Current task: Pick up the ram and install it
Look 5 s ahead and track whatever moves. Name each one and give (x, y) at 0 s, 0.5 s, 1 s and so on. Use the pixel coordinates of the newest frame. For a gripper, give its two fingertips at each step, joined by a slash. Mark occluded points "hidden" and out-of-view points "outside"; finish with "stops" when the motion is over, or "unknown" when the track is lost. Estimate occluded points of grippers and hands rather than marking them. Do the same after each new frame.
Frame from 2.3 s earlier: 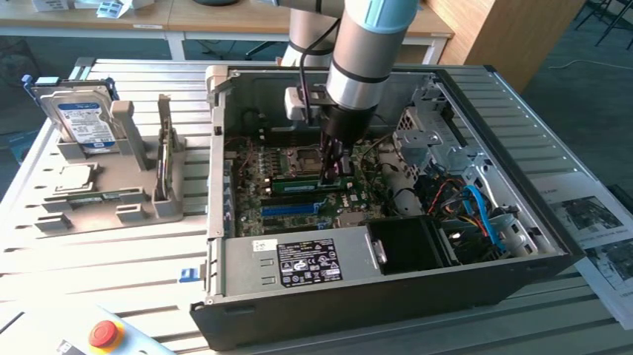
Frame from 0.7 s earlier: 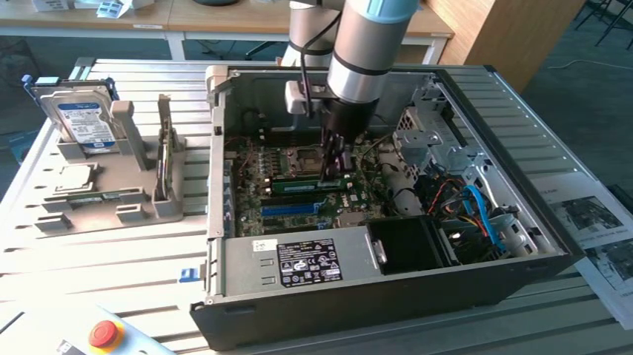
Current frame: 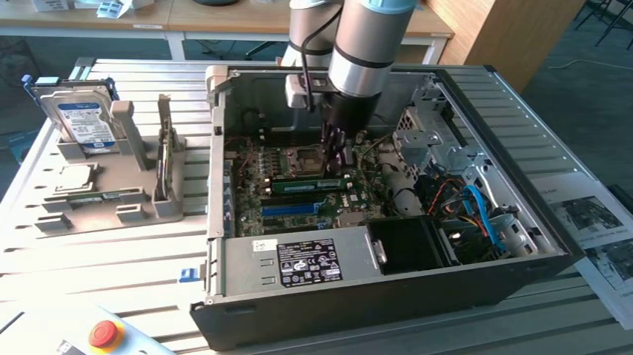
gripper: (327, 173)/(328, 176) (328, 170)/(329, 174) (328, 166)/(330, 170) (329, 162)/(331, 166) (331, 157)/(332, 161) (332, 153)/(333, 157) (333, 148)/(335, 152) (334, 144)/(336, 148) stops

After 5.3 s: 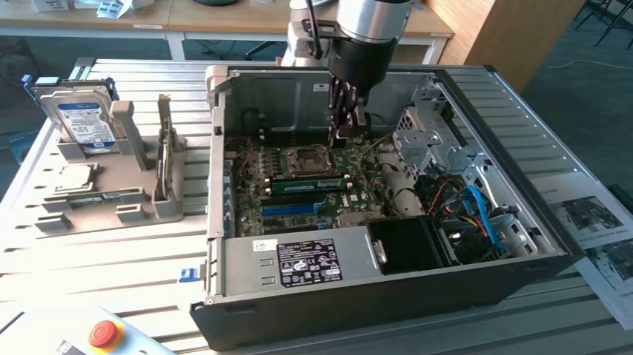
gripper: (336, 143)/(337, 147) (336, 143)/(337, 147) (336, 143)/(337, 147) (336, 143)/(337, 147) (336, 145)/(336, 145) (336, 145)/(336, 145) (336, 145)/(336, 145) (339, 145)/(339, 145) (346, 144)/(346, 145) (354, 144)/(354, 145) (355, 144)/(355, 144)

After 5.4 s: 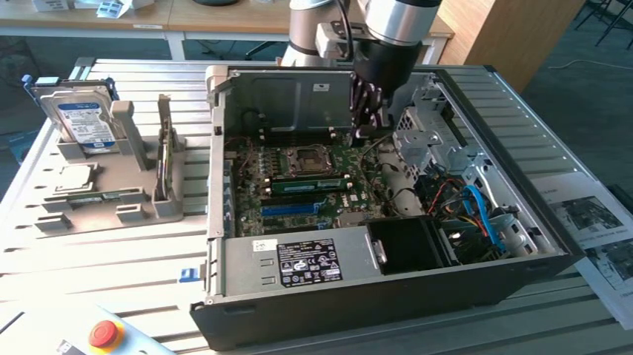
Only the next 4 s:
gripper: (355, 145)/(355, 145) (354, 148)/(354, 148) (353, 152)/(353, 153) (352, 155)/(352, 156) stops

